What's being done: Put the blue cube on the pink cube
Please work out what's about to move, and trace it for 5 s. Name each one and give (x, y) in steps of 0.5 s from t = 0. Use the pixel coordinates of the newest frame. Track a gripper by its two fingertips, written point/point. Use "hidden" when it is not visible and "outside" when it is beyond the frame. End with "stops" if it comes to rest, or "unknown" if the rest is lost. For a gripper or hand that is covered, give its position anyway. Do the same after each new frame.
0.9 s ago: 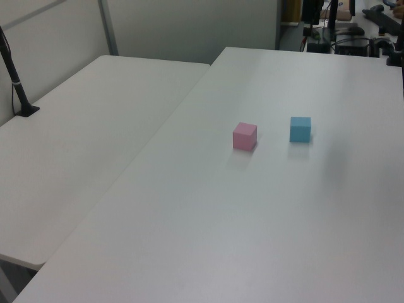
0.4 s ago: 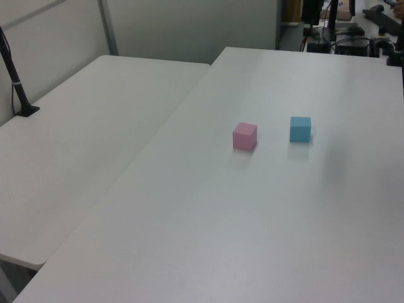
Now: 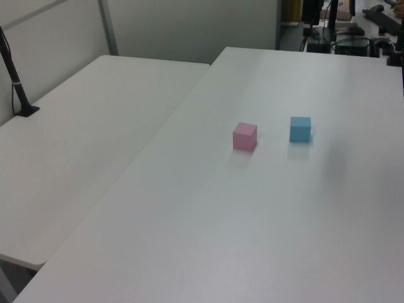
blue cube: (300, 129) (300, 129) (300, 129) (300, 129) (300, 129) (300, 129) (297, 132) (278, 97) (261, 107) (249, 116) (246, 121)
gripper: (315, 25)/(308, 36) (315, 26)/(308, 36) (315, 33)/(317, 44) (327, 61)/(332, 72) (317, 94)/(318, 108) (310, 113)/(308, 127) (302, 128)/(299, 138) (282, 94)/(278, 102) (264, 100)/(259, 107) (252, 113)/(247, 122) (252, 115)/(245, 126)

